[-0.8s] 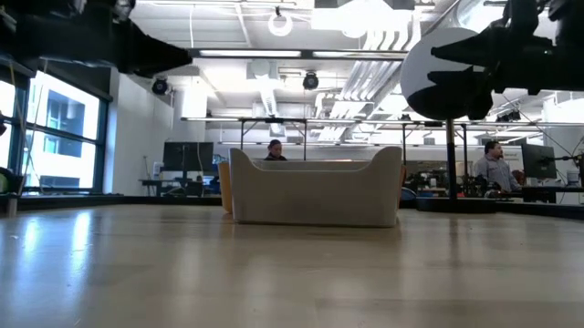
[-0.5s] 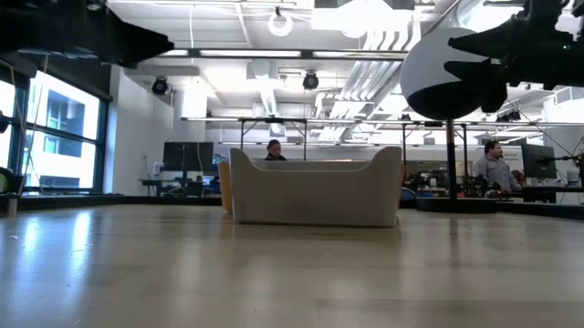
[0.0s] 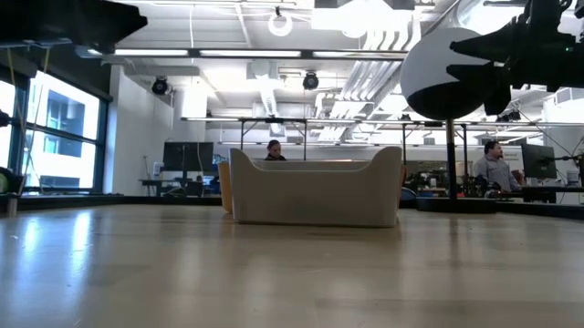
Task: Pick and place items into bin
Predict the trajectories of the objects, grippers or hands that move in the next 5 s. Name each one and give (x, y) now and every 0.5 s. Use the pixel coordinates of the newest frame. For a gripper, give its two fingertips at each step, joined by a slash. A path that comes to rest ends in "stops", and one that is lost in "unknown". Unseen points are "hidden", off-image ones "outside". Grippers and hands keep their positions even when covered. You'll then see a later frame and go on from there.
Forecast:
robot's left gripper: (146, 8)/outside (148, 26)/(140, 20) (155, 43)/(148, 39) (151, 62)/(139, 58) (153, 62)/(141, 59) (150, 60)/(136, 57) stops
robot's right gripper: (450, 47)/(445, 67) (449, 55)/(444, 75) (449, 58)/(443, 78) (451, 79)/(445, 100) (451, 75)/(448, 94) (464, 73)/(453, 94) stops

